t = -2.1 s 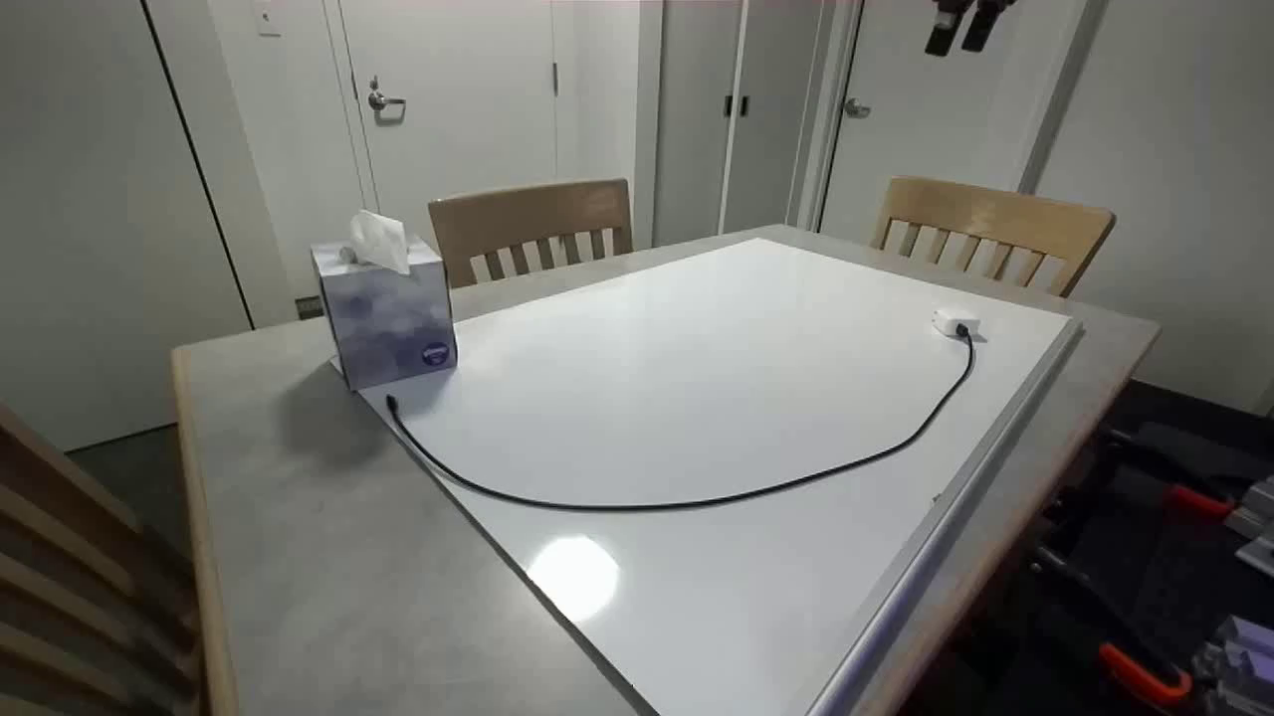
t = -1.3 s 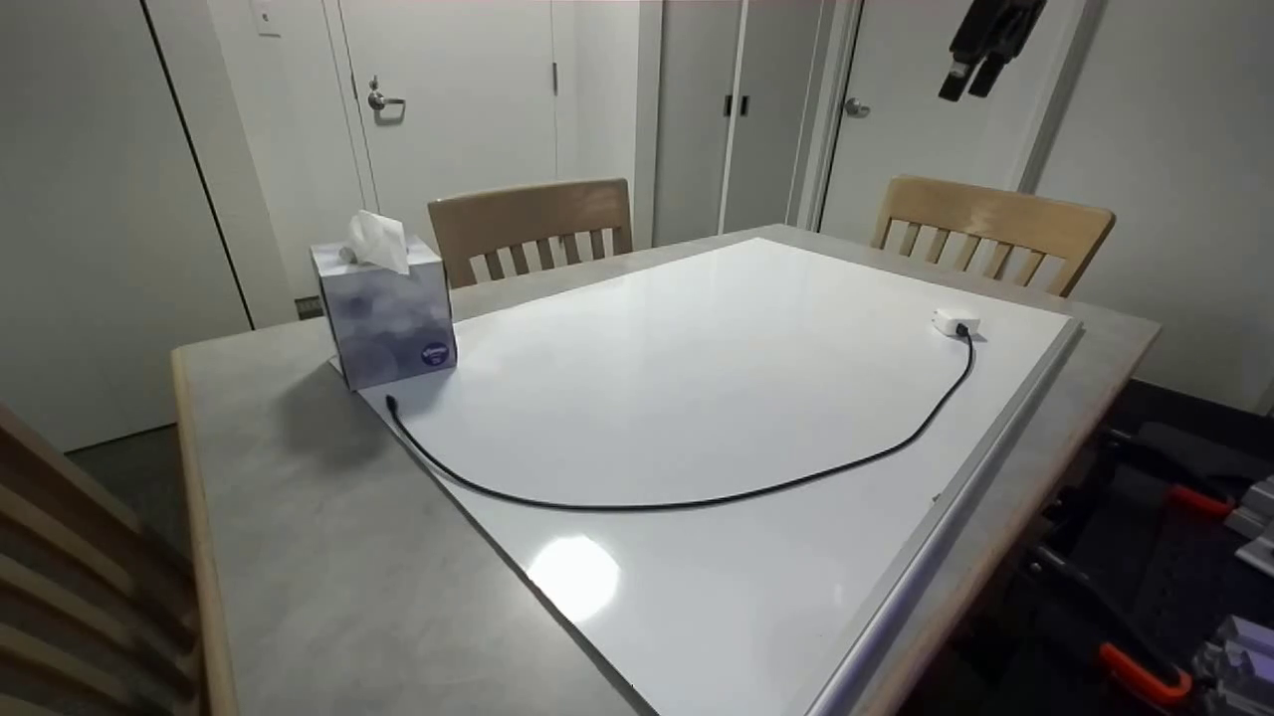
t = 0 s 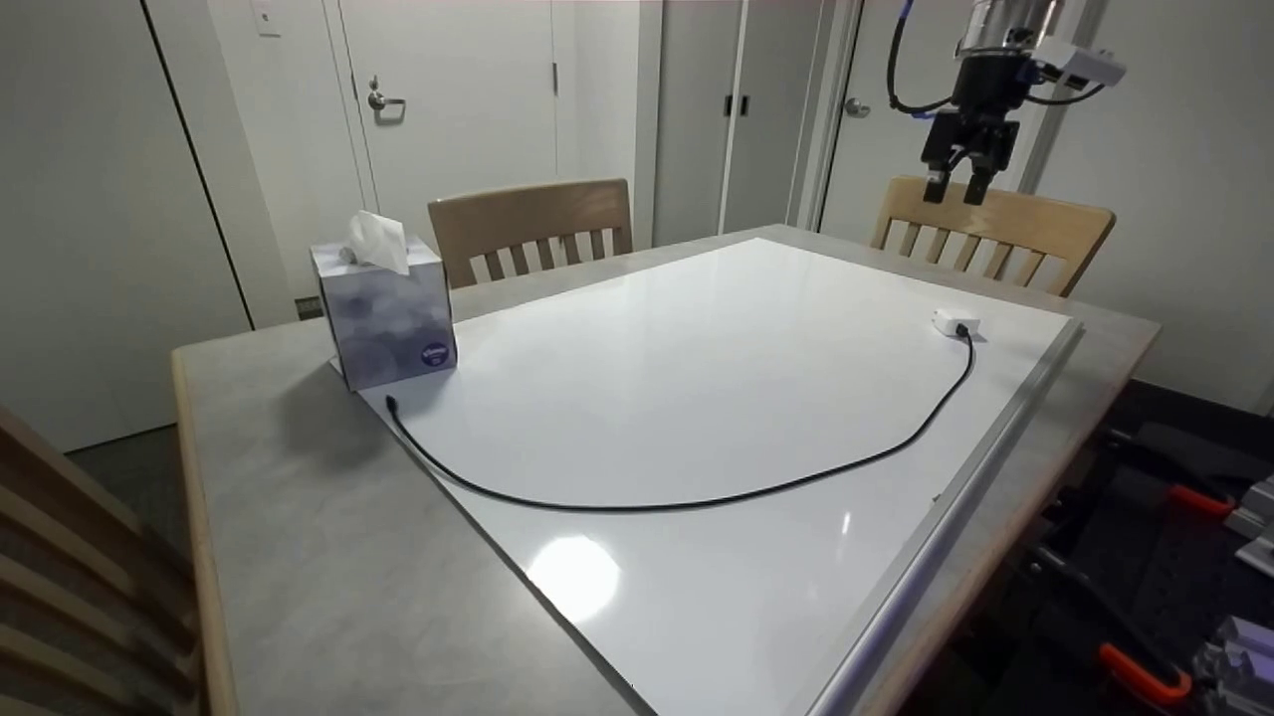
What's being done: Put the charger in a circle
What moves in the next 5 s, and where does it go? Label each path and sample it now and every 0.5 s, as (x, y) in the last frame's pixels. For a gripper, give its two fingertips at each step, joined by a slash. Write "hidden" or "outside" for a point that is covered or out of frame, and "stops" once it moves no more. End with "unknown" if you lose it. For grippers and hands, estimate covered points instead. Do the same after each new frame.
gripper: (971, 203)/(936, 203) (1012, 224)/(964, 230) (1015, 236)/(961, 245) (1000, 233)/(945, 240) (1003, 259)/(941, 254) (1010, 270)/(948, 260) (1005, 282)/(951, 271) (1022, 329)/(970, 328) (998, 304)/(943, 308) (1006, 302)/(947, 302) (999, 303)/(940, 298)

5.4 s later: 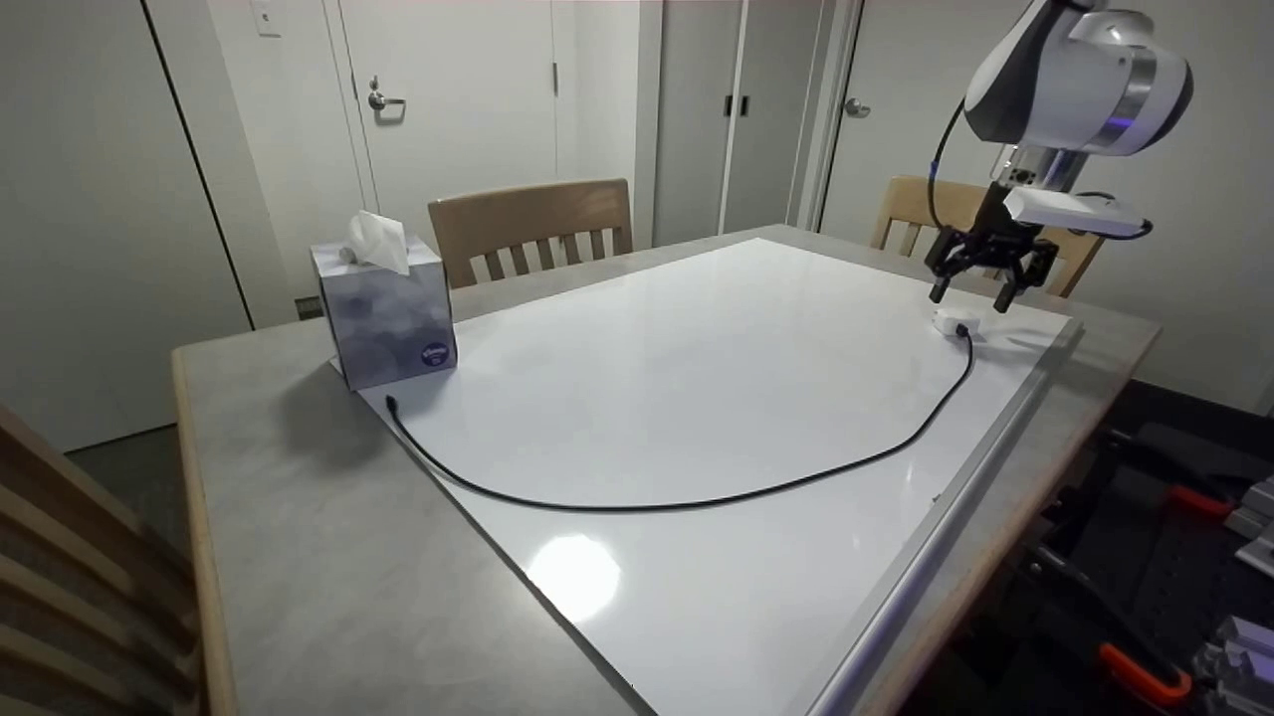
white charger block: (955, 322) (955, 322) (953, 322) (946, 315) (931, 298) (924, 292) (922, 286) (889, 255) (864, 266) (852, 259) (816, 237)
black charger cable: (713, 501) (713, 501) (713, 501) (720, 492) (737, 470) (743, 463) (746, 455) (758, 438) (756, 429) stops
gripper: (998, 309)/(939, 302) (991, 325)/(937, 319) (970, 330)/(940, 327) (961, 318)/(936, 321) (941, 297)/(925, 304) (934, 294)/(922, 302) (932, 287)/(923, 296) (889, 248)/(890, 259) (864, 272)/(876, 284) (845, 253)/(863, 266) (807, 234)/(828, 245)

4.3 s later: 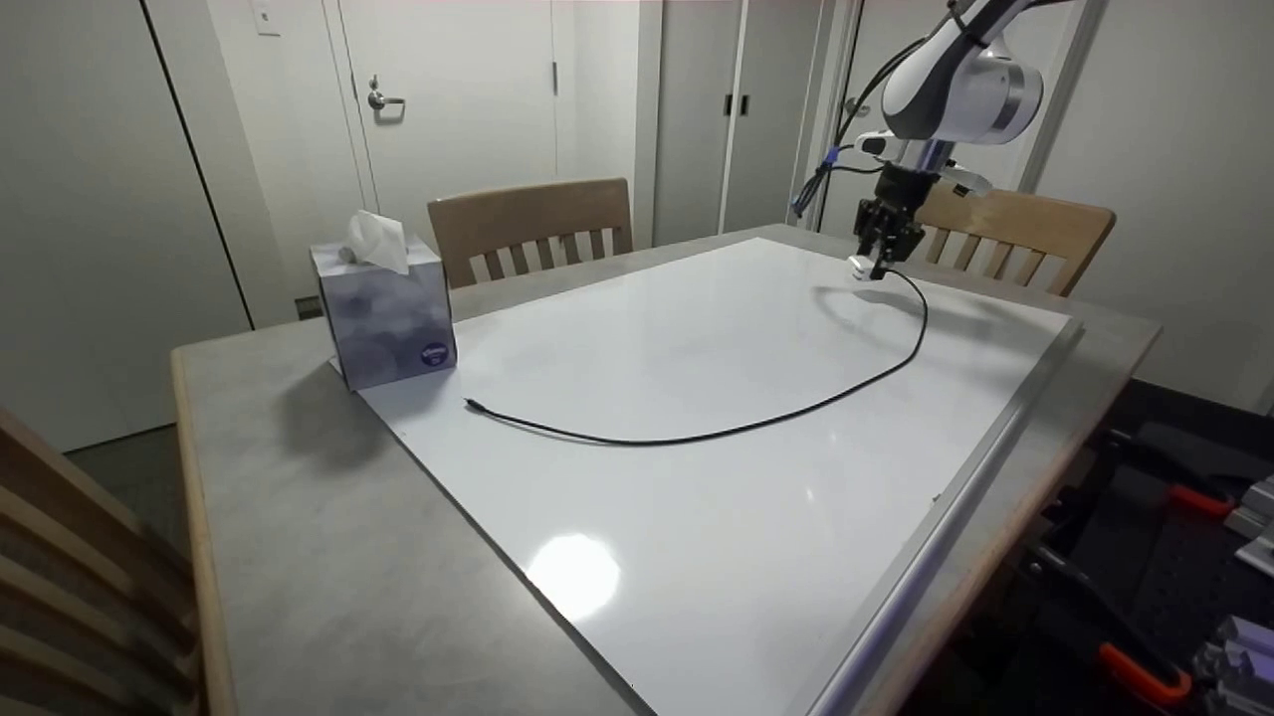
white charger block: (866, 268) (825, 240) (799, 234) (755, 227) (708, 237) (684, 245) (673, 251) (666, 260) (651, 280) (653, 290) (654, 314)
gripper: (858, 264)/(875, 277) (819, 238)/(839, 249) (799, 234)/(820, 244) (748, 222)/(771, 232) (701, 236)/(728, 245) (687, 241)/(715, 249) (654, 254)/(684, 260) (652, 260)/(683, 264) (633, 283)/(665, 283) (635, 293)/(667, 290) (631, 320)/(662, 310)

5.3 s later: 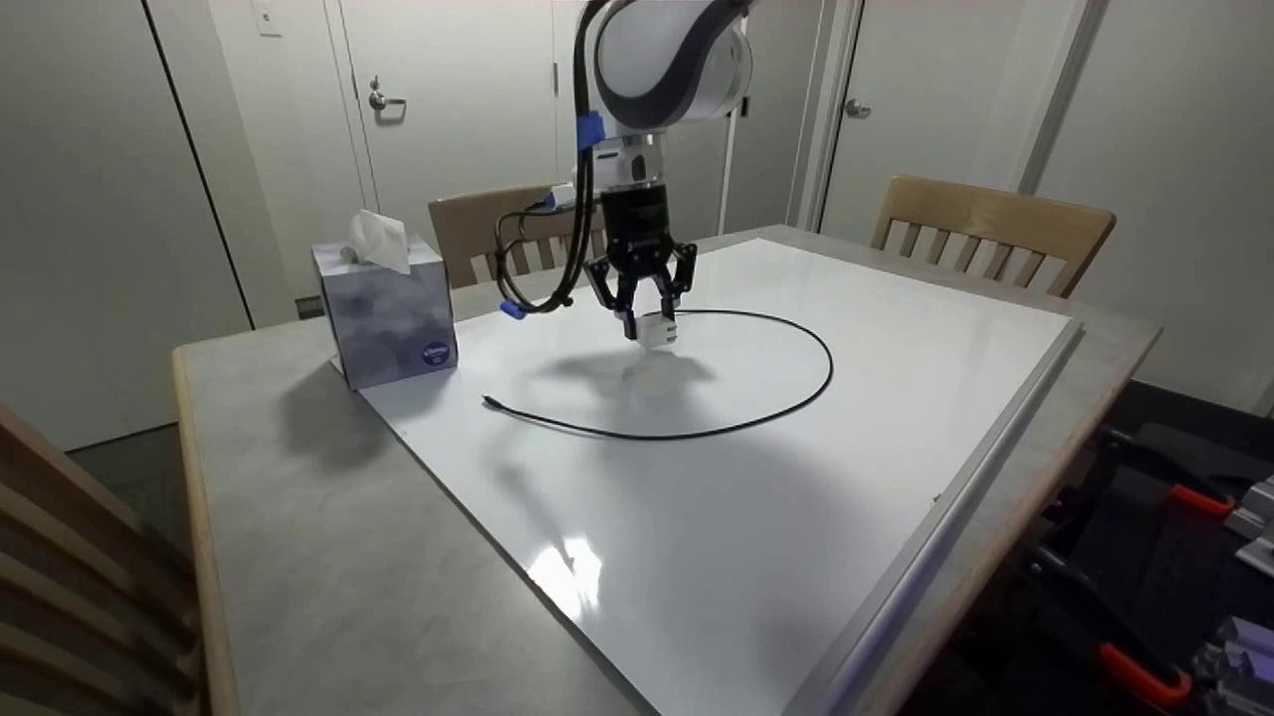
gripper: (633, 338)/(666, 329) (632, 345)/(668, 337) (625, 322)/(691, 311) (662, 302)/(735, 283) (676, 308)/(754, 281) (651, 309)/(729, 284) (669, 292)/(740, 240) (632, 302)/(669, 250) (641, 302)/(660, 246) (633, 302)/(604, 262) (642, 308)/(607, 283)

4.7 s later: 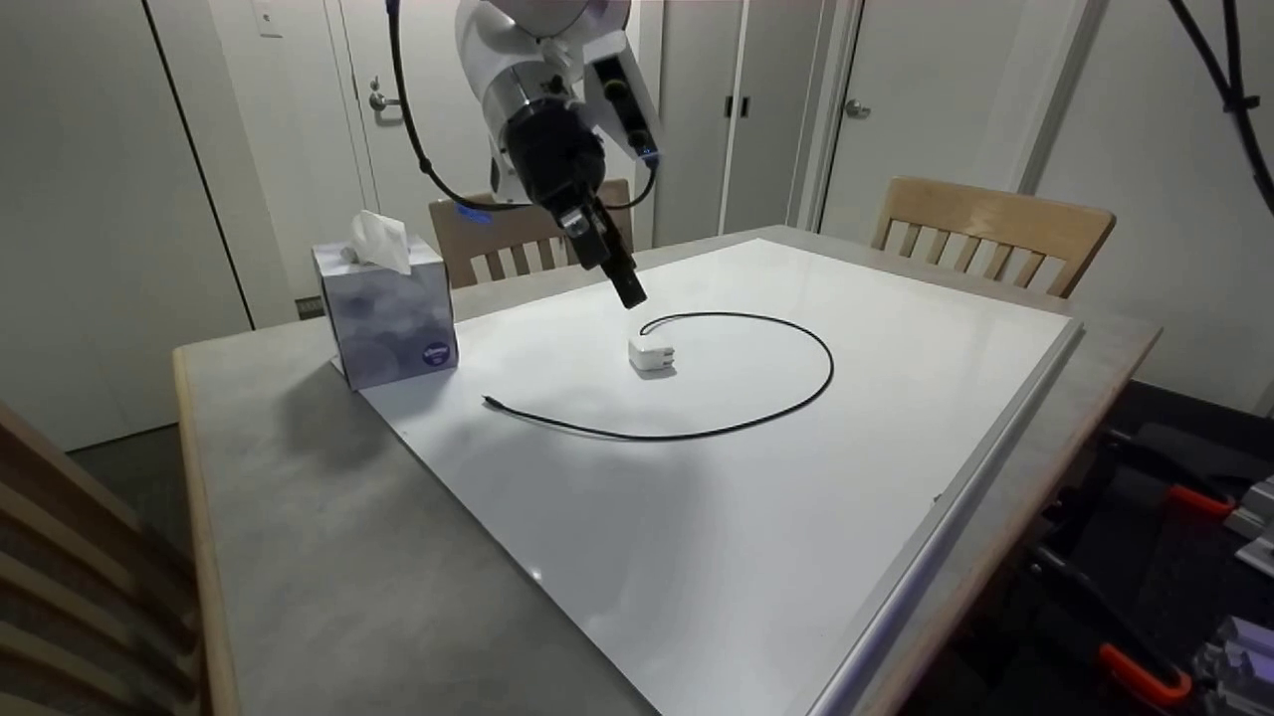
gripper: (635, 307)/(601, 270) (644, 310)/(610, 301) (565, 317)/(528, 336) (522, 329)/(476, 349) (532, 335)/(489, 360) (527, 342)/(483, 375) (491, 369)/(435, 416) (512, 394)/(449, 448) (522, 394)/(461, 448) (527, 375)/(467, 424) (536, 393)/(473, 435)

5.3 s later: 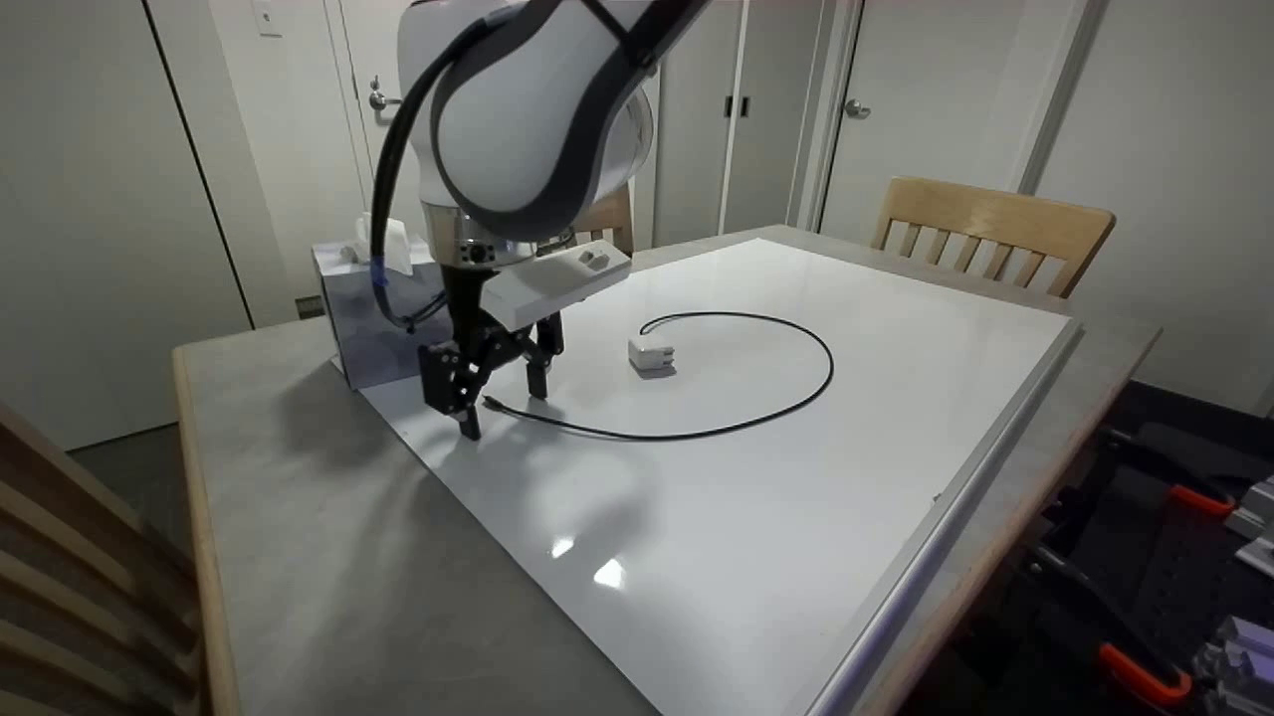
black charger cable: (768, 416) (768, 417) (767, 418) (783, 426) (798, 431) (809, 421) (814, 403) (817, 401) stops
gripper: (534, 397)/(473, 435) (502, 415)/(473, 432) (491, 421)/(486, 424) (520, 411)/(514, 414) (576, 397)/(571, 400) (560, 385)/(555, 387) (579, 341)/(574, 342) (592, 334)/(587, 335) (607, 327)/(603, 326) (608, 325)/(604, 325) (630, 317)/(627, 316)

